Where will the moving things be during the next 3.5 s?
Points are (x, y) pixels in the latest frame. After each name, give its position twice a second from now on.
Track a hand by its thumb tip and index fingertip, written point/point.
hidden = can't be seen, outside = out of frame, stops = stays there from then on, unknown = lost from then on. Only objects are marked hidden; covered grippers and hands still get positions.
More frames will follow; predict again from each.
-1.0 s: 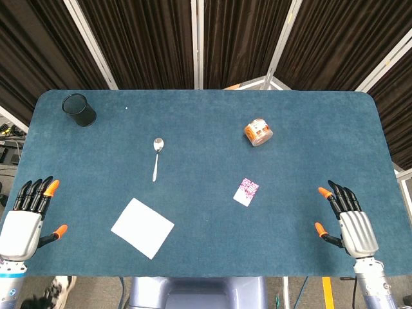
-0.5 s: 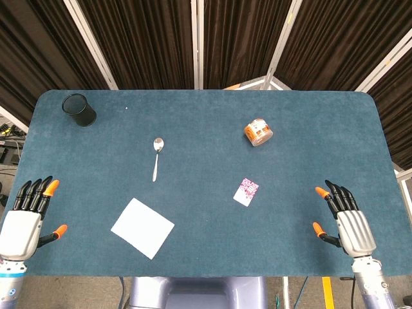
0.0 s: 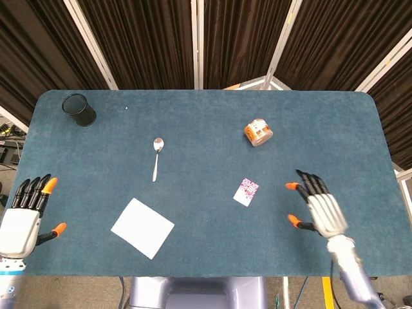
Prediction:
small white die: (250, 191) (250, 191) (250, 191) (250, 191) (249, 191) (256, 183) (276, 179) (290, 178)
right robot hand: (289, 216)/(286, 185) (258, 203)/(257, 184) (250, 198)/(249, 180) (250, 195)/(249, 183) (249, 196)/(249, 186) (258, 187)/(258, 176) (288, 187)/(288, 164) (317, 217)/(320, 185)

